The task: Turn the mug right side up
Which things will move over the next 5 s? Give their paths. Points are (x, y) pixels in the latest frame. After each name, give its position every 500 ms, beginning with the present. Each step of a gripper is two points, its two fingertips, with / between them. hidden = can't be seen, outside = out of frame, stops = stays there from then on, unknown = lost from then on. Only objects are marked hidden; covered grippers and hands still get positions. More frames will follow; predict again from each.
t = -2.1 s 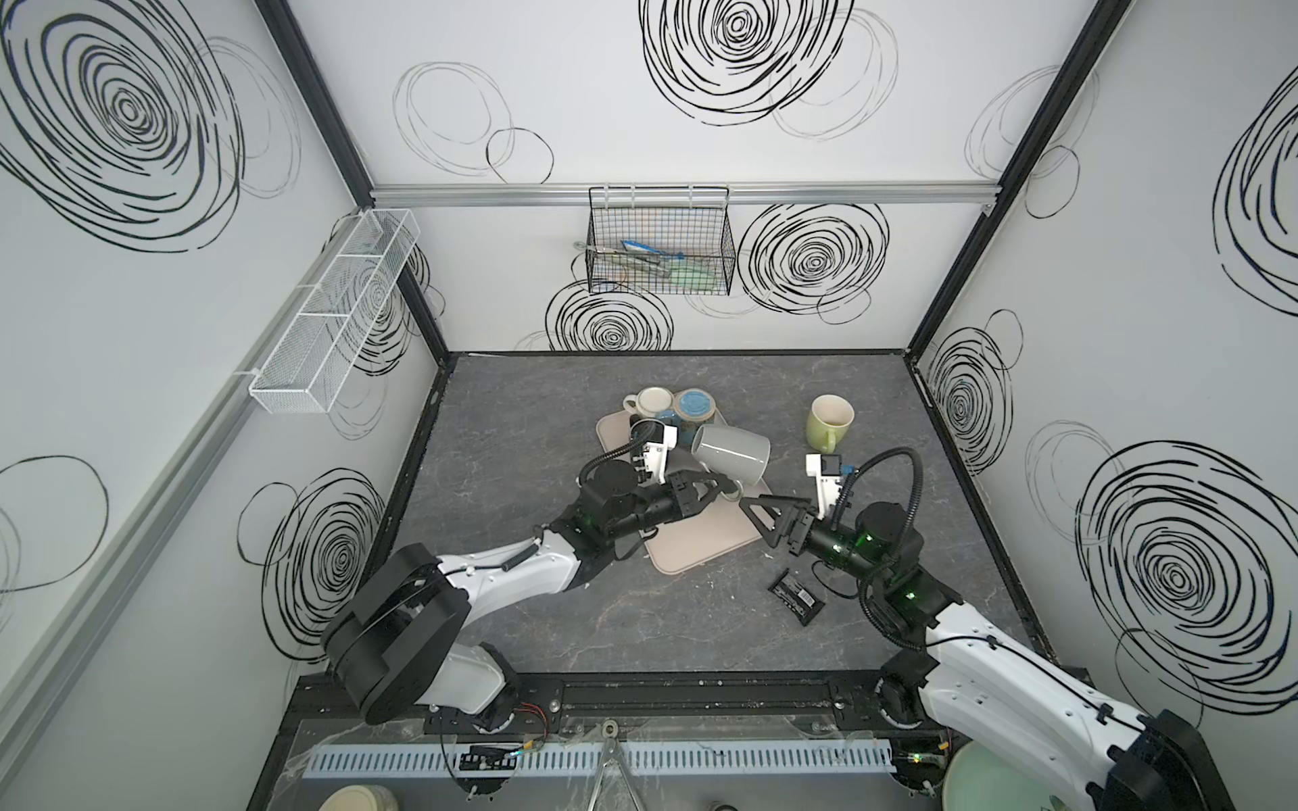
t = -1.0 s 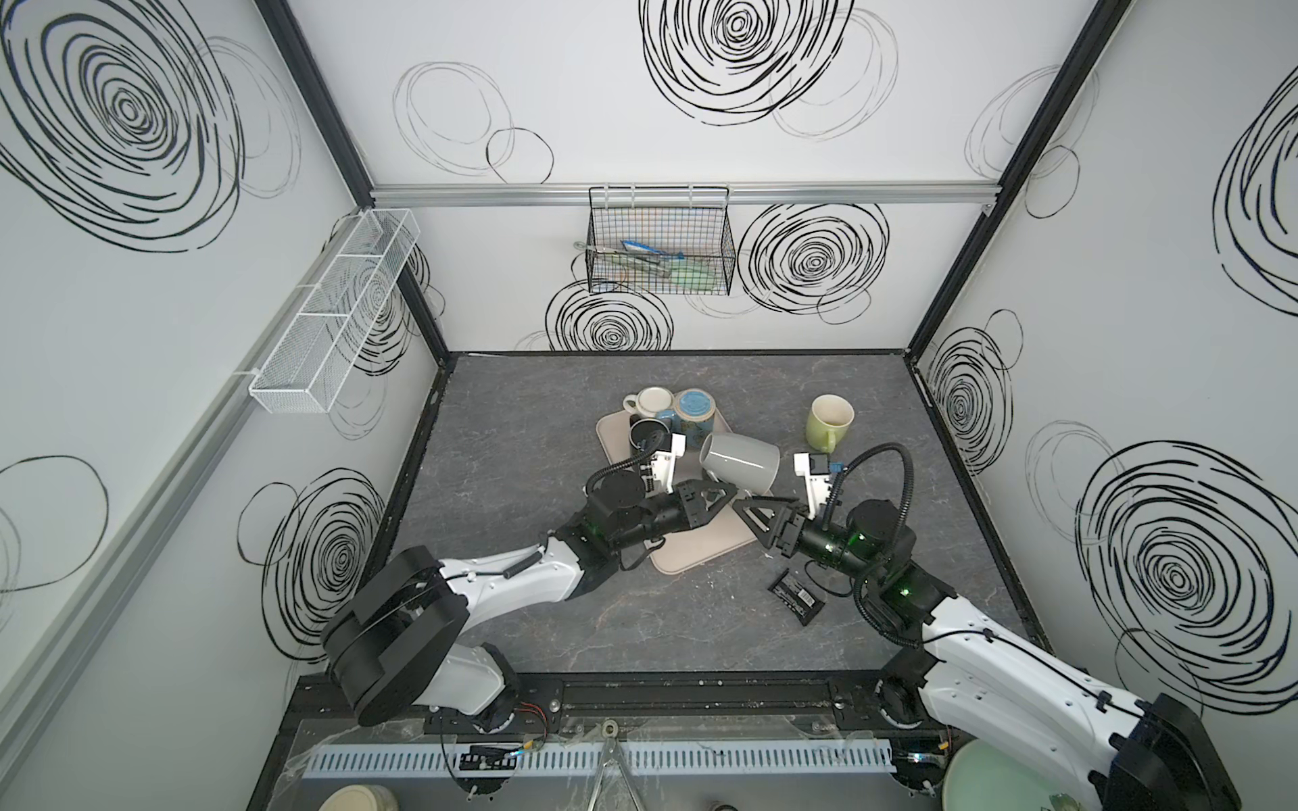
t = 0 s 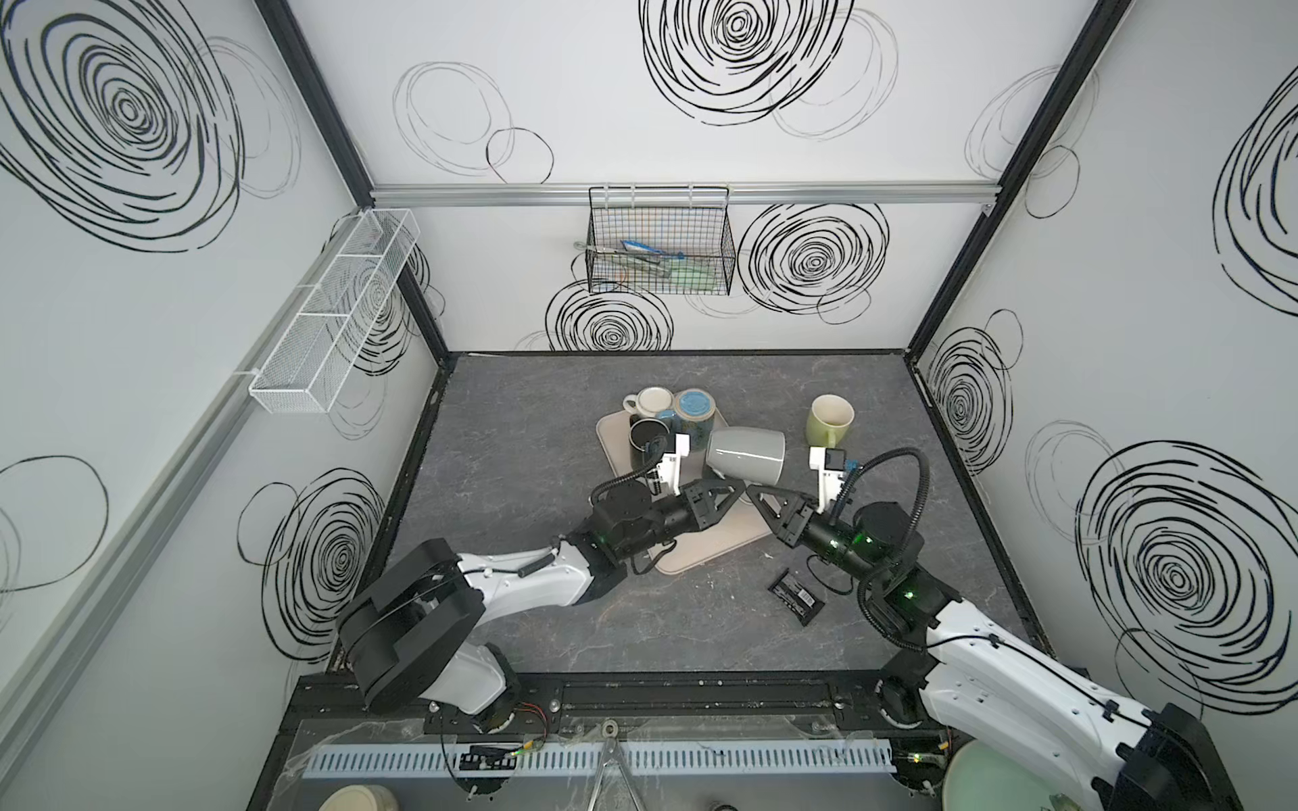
gray mug: (746, 456) (752, 456) (764, 457) (799, 453) (818, 428) (821, 407) (825, 385) (816, 378) (805, 385) (795, 398) (785, 411)
robot's left gripper: (742, 488)/(746, 487) (731, 488)/(747, 482) (704, 485)/(724, 482) (647, 476)/(676, 474) (594, 485)/(628, 485) (578, 496)/(617, 499) (558, 489)/(601, 495) stops
robot's right gripper: (748, 488)/(751, 488) (753, 487)/(757, 487) (769, 488)/(773, 489) (802, 484)/(807, 486) (820, 454)/(827, 456) (826, 437)/(833, 439) (825, 411)/(832, 413) (810, 404)/(817, 405) (801, 408)/(808, 409) (794, 420)/(802, 420) (787, 428)/(794, 428)

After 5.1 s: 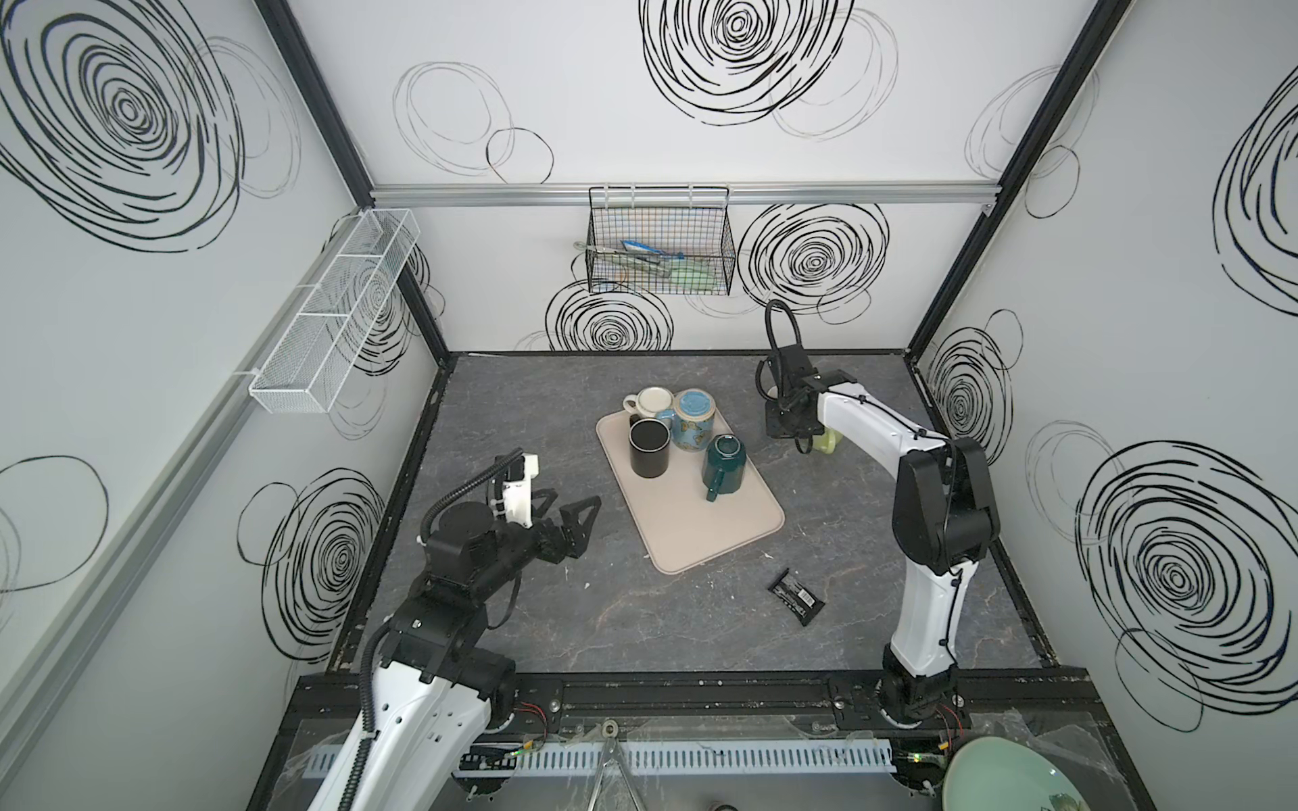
robot's left gripper: (557, 492)/(600, 501) (557, 492)/(600, 501) (559, 493)/(602, 501) (558, 494)/(602, 500) (565, 497)/(608, 503) (569, 500)/(611, 507) (570, 502)/(612, 508) (571, 503)/(613, 509) (573, 503)/(614, 510) (581, 509)/(619, 511) (587, 514)/(622, 513)
robot's right gripper: (786, 427)/(793, 427) (773, 425)/(804, 424) (764, 396)/(804, 396) (747, 465)/(787, 466) (713, 483)/(750, 484) (707, 487)/(743, 489) (704, 479)/(739, 480) (721, 488)/(756, 486) (734, 488)/(758, 486) (732, 469)/(752, 467) (731, 471)/(747, 469)

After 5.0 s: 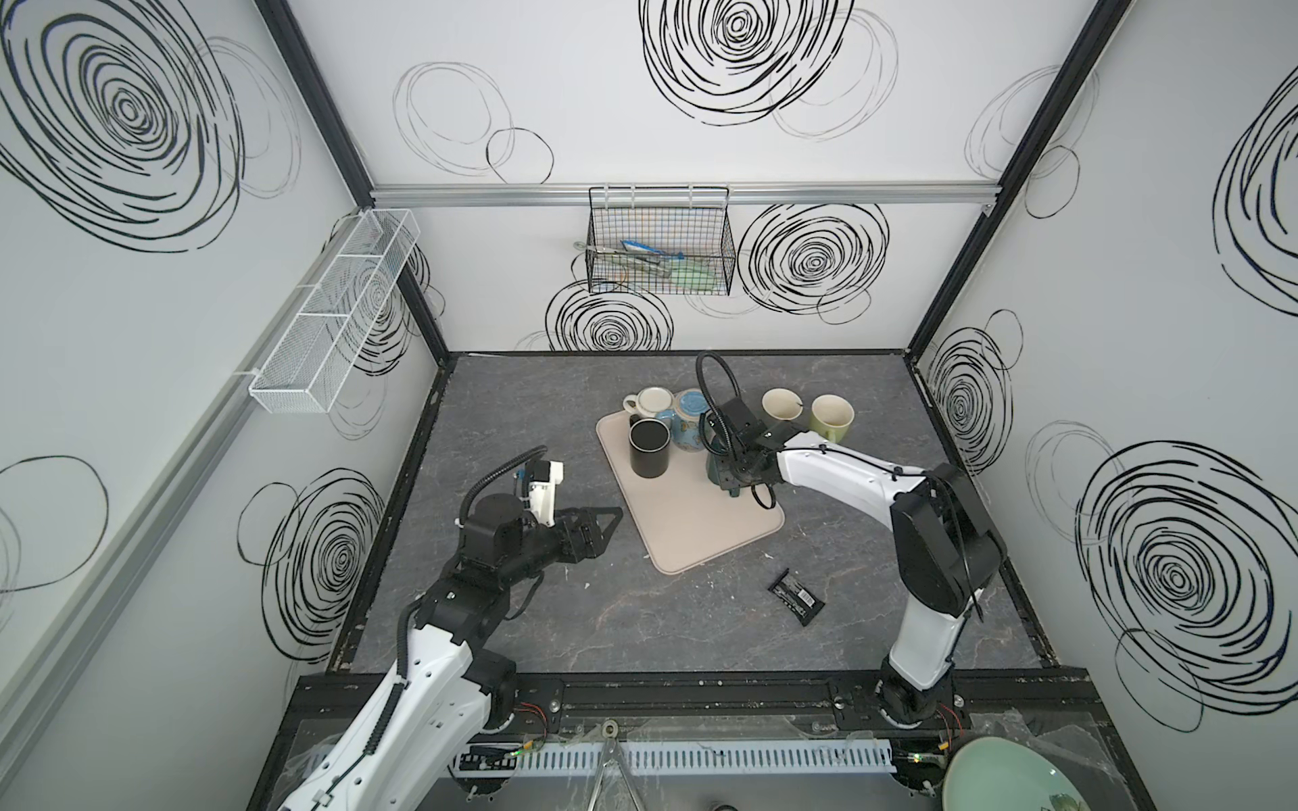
robot's left gripper: (587, 514)/(622, 513) (589, 512)/(623, 511) (591, 514)/(625, 513) (592, 515)/(626, 515) (599, 520)/(634, 519) (604, 514)/(640, 514) (606, 508)/(643, 508) (625, 510)/(662, 510) (645, 502)/(681, 500) (656, 491)/(690, 490) (667, 493)/(699, 492)
robot's right gripper: (731, 471)/(747, 469) (736, 469)/(743, 468) (733, 466)/(741, 465) (731, 467)/(739, 466) (722, 476)/(729, 475) (715, 489)/(722, 489) (711, 486)/(717, 487) (715, 477)/(720, 478) (721, 468)/(725, 469) stops

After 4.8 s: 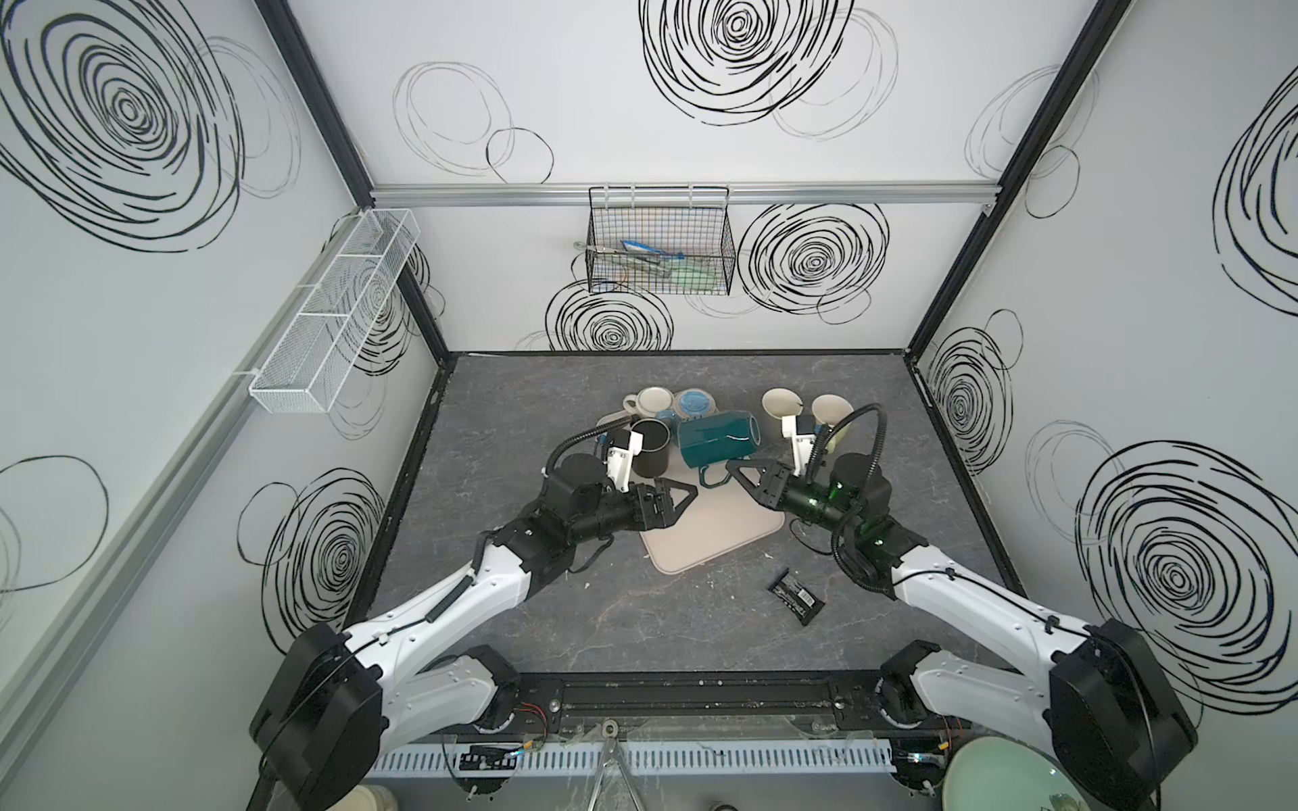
robot's left gripper: (662, 494)/(697, 492) (675, 489)/(704, 488) (683, 488)/(707, 486) (690, 483)/(711, 482) (701, 483)/(717, 481) (706, 479)/(719, 477) (707, 479)/(718, 477) (706, 474)/(714, 472) stops

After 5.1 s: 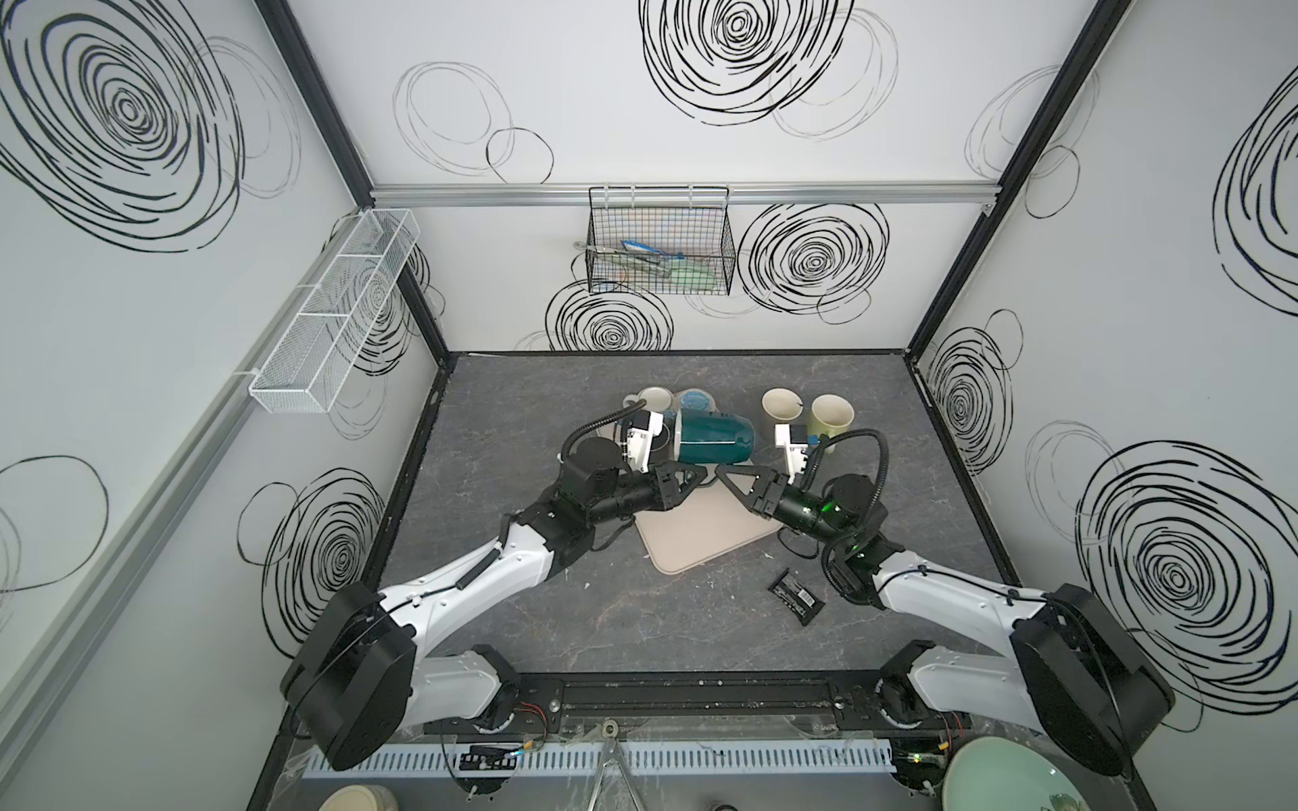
dark teal mug: (712, 440) (700, 442) (685, 446) (660, 441) (595, 431) (507, 422) (501, 427) (495, 432) stops
robot's left gripper: (701, 473)/(707, 472) (690, 471)/(697, 471) (675, 476)/(683, 475) (654, 469)/(662, 469) (586, 457)/(594, 456) (505, 443)/(514, 440) (486, 447)/(494, 443) (489, 448)/(498, 444) (471, 440)/(517, 421) (490, 447)/(541, 433) (521, 484)/(571, 476)
robot's right gripper: (717, 469)/(717, 471) (713, 474)/(716, 477) (715, 473)/(722, 478) (733, 472)/(744, 475) (756, 488)/(774, 488) (774, 498)/(796, 497) (770, 509)/(794, 509) (769, 510)/(794, 512) (767, 511)/(792, 514) (770, 516)/(799, 520) (747, 542)/(780, 546)

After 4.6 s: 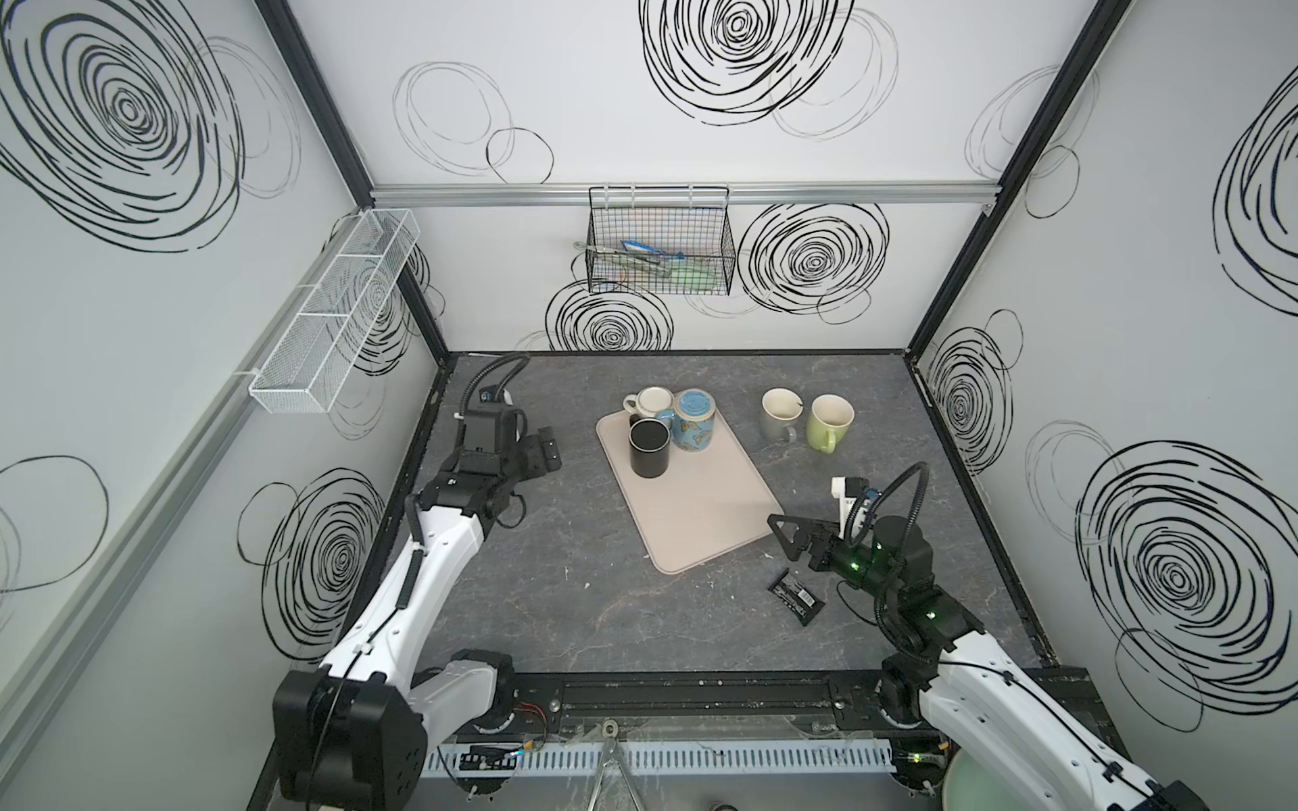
black mug: (649, 446) (649, 446) (649, 446) (644, 440) (635, 430) (634, 431) (641, 438) (659, 454) (653, 453) (648, 457) (654, 472)
white mug: (651, 410) (651, 410) (651, 410) (646, 404) (637, 395) (633, 394) (635, 401) (645, 416) (638, 415) (630, 420) (629, 436)
light blue mug: (694, 418) (694, 418) (694, 418) (687, 412) (675, 401) (674, 400) (678, 404) (689, 416) (683, 413) (675, 415) (675, 427)
robot's left gripper: (498, 453)/(550, 441) (523, 488)/(573, 481) (546, 501)/(592, 497) (560, 503)/(605, 503) stops
robot's right gripper: (769, 519)/(799, 523) (741, 549)/(775, 554) (735, 542)/(771, 553) (730, 531)/(756, 539) (726, 513)/(747, 517) (736, 508)/(749, 511) (756, 506)/(766, 509) (778, 508)/(795, 513) (768, 504)/(780, 506) (767, 499)/(775, 501) (787, 512)/(793, 513)

